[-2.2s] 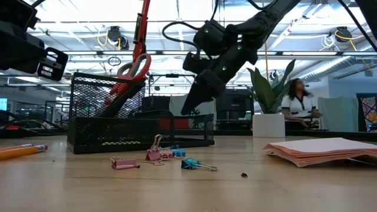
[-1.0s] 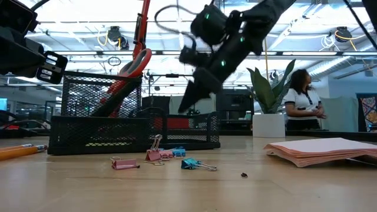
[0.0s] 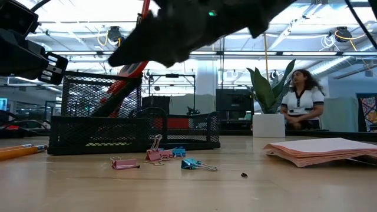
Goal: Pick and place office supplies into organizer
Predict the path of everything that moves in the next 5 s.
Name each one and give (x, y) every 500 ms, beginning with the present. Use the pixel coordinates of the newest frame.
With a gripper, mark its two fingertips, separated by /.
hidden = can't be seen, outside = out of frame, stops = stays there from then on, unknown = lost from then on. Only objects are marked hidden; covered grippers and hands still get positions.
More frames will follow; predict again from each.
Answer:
robot's left gripper: (44, 62)/(40, 61) (44, 63)/(39, 62) (41, 58)/(37, 57) (46, 58)/(41, 56) (61, 79)/(58, 78) (72, 91)/(70, 90) (84, 95)/(82, 95) (70, 78)/(66, 77) (31, 54)/(25, 52) (38, 65)/(32, 64) (37, 67)/(32, 66)
robot's right gripper: (109, 57)/(109, 57) (91, 78)/(91, 78) (99, 83)/(99, 83) (104, 79)/(104, 79) (101, 70)/(101, 70) (113, 62)/(113, 62) (120, 70)/(120, 70) (123, 68)/(123, 68) (181, 32)/(181, 36) (182, 93)/(191, 103) (188, 121)/(200, 131)

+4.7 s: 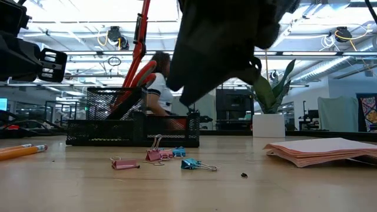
teal binder clip: (195, 164) (195, 164) (195, 164) (195, 164) (194, 165) (211, 161) (242, 155) (244, 154) stops
robot's left gripper: (38, 66)/(32, 65) (38, 66)/(32, 66) (37, 68)/(32, 67) (37, 71)/(31, 70) (36, 72)/(30, 71) (36, 72)/(30, 71) (35, 74)/(30, 73) (34, 77)/(28, 76) (34, 78)/(28, 77) (33, 81)/(28, 80) (33, 81)/(28, 80)
robot's right gripper: (171, 91)/(183, 104) (181, 159)/(196, 161) (197, 197)/(209, 188) outside outside (211, 178)/(211, 178) (193, 115)/(193, 115) (211, 134)/(213, 134) (231, 148)/(240, 145) (240, 166)/(246, 163) (239, 163)/(241, 162)

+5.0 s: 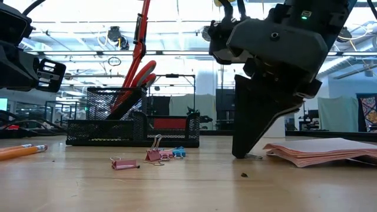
teal binder clip: (245, 154) hidden hidden hidden hidden hidden hidden hidden hidden hidden (102, 137)
robot's right gripper: (239, 163)/(241, 162) (208, 120)/(211, 121) (125, 48)/(129, 52) (113, 76)/(117, 78) (107, 104)/(111, 104) (112, 111)/(116, 111) (114, 116)/(118, 115) (115, 114)/(118, 114) (113, 113)/(117, 113) (107, 121)/(114, 120) (94, 93)/(102, 94)

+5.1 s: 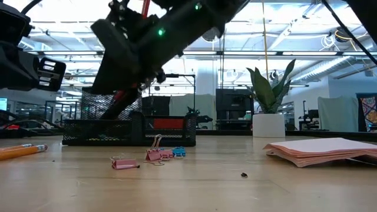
robot's left gripper: (34, 81)/(28, 81) (36, 73)/(30, 72) (37, 69)/(31, 68) (33, 40)/(26, 37) (95, 81)/(90, 80) (144, 108)/(117, 107) (122, 121)/(38, 117) (148, 116)/(81, 119) (160, 116)/(98, 118) (156, 144)/(90, 152) (153, 162)/(85, 173)
robot's right gripper: (94, 86)/(101, 87) (99, 74)/(106, 76) (137, 37)/(141, 37) (194, 42)/(194, 42) (210, 50)/(210, 50) (221, 58)/(221, 58) stops

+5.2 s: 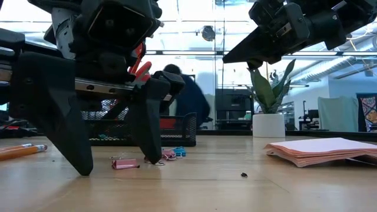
pink binder clip: (124, 164) (123, 164) (131, 160) hidden hidden hidden hidden hidden hidden hidden (91, 134)
robot's left gripper: (150, 164)/(83, 176) (135, 168)/(102, 174) (138, 160)/(125, 162) (158, 72)/(144, 70) outside (119, 30)/(114, 26) (104, 86)/(103, 84) (105, 109)/(104, 109) (101, 124)/(100, 125) (101, 125)/(100, 125) (104, 123)/(101, 124)

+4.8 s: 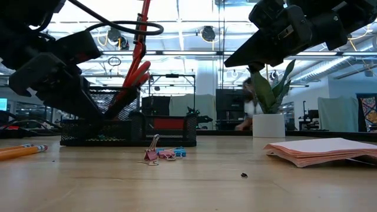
pink binder clip with open handles: (151, 153) (151, 153) (151, 153) (151, 153) (151, 153) (154, 154) (158, 157) (164, 153) (156, 152) (131, 84) (113, 34)
small pink binder clip: (168, 155) (168, 155) (168, 155) (168, 155) (168, 155) (168, 155) (175, 155) stops
robot's left gripper: (103, 123)/(101, 124) (113, 105)/(109, 105) (137, 43)/(130, 37) (131, 114)/(116, 111) (156, 112)/(138, 109) (157, 146)/(141, 148) (164, 160)/(150, 164) (160, 163)/(153, 165) (158, 154)/(155, 154) (142, 64)/(139, 62) (103, 51)/(101, 51)

